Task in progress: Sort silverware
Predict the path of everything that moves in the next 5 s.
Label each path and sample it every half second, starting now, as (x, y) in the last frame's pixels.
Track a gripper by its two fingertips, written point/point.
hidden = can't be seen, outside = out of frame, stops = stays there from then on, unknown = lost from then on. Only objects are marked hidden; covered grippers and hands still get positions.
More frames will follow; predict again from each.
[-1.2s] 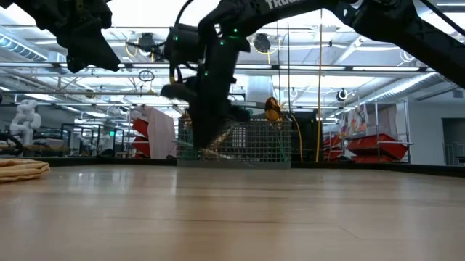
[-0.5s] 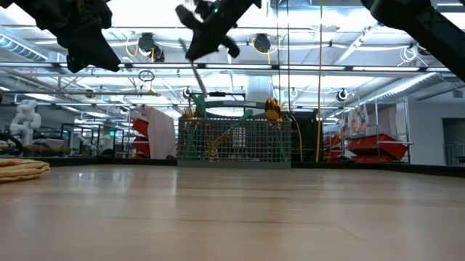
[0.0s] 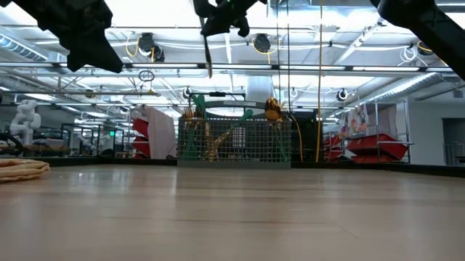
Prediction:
gold knife with green handle: (206, 46) (212, 57) (208, 78) (210, 96) (213, 109) (209, 117) (205, 124) stops
robot's left gripper: (120, 71)/(122, 66) (121, 72)/(123, 68) (121, 72)/(123, 68) (121, 73)/(123, 69) (121, 73)/(124, 70) (121, 73)/(124, 70) (120, 73)/(124, 70) (146, 13)/(145, 6) outside (102, 2)/outside (109, 40)/(104, 32)
robot's right gripper: (203, 33)/(203, 33) (210, 45)/(210, 45) (206, 63)/(206, 63) (204, 77)/(204, 77) (215, 88)/(215, 88) (220, 88)/(220, 88) (219, 92)/(220, 92) (245, 15)/(245, 15) outside (354, 10)/(354, 11) (362, 37)/(362, 37)

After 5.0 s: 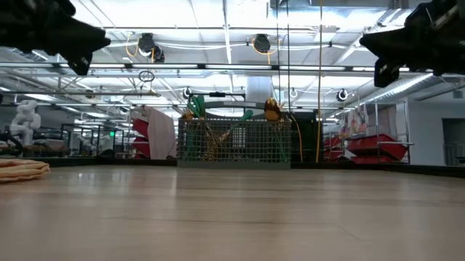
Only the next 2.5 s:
robot's left gripper: (109, 40)/(104, 32) (108, 73)/(101, 68) (116, 82)/(113, 78) stops
robot's right gripper: (362, 37)/(362, 37) (360, 64)/(360, 64) (354, 72)/(354, 73) stops

